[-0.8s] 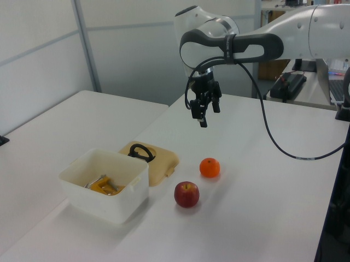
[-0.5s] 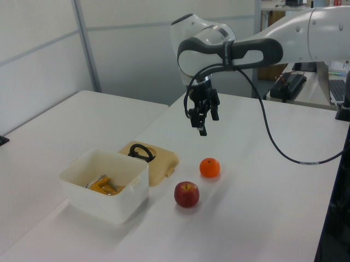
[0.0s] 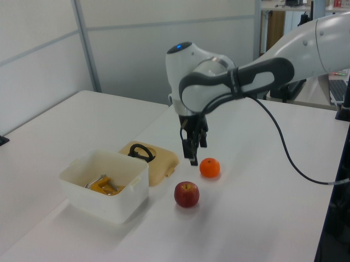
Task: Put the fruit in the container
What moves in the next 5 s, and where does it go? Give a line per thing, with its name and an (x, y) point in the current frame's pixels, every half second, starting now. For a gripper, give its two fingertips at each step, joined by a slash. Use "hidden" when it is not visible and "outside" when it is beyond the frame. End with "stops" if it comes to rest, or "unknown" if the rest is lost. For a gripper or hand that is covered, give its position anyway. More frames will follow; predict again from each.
red apple: (186, 194) (186, 194) (186, 195) (176, 180) (161, 163) (137, 150) (132, 183) stops
gripper: (205, 146)/(196, 162) (197, 169)/(190, 187) (191, 186)/(184, 205) (188, 186)/(183, 204) (166, 152)/(157, 168) (142, 142)/(129, 155) (136, 151)/(121, 164) (178, 135)/(165, 151) (200, 123)/(188, 138) (203, 124)/(191, 139) (204, 124)/(192, 140)

